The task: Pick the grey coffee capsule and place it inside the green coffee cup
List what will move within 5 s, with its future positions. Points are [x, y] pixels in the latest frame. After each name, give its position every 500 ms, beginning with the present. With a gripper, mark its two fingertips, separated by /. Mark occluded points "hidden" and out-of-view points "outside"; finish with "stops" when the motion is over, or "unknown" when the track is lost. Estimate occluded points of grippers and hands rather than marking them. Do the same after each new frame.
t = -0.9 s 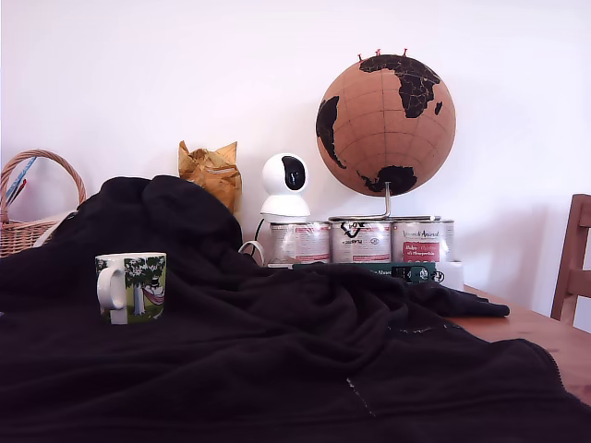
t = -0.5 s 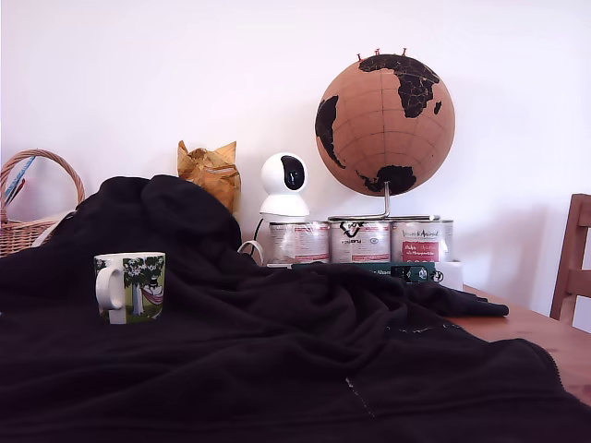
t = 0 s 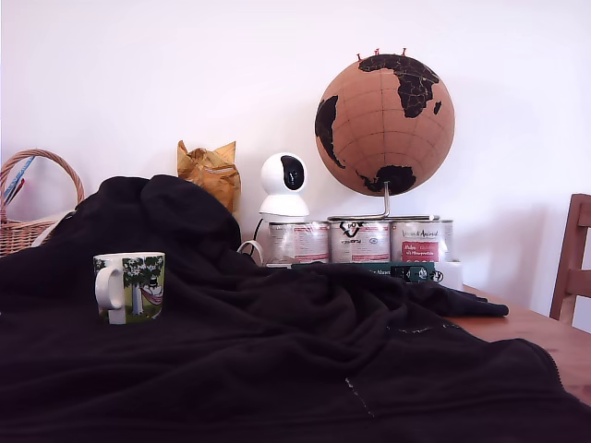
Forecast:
gripper: outside outside outside outside/[5, 340] outside/[12, 326] [48, 226]/[72, 225] [103, 174]/[123, 173] [124, 201]/[147, 199] [119, 211]/[150, 208] [74, 157]/[79, 156] [34, 141]/[34, 140]

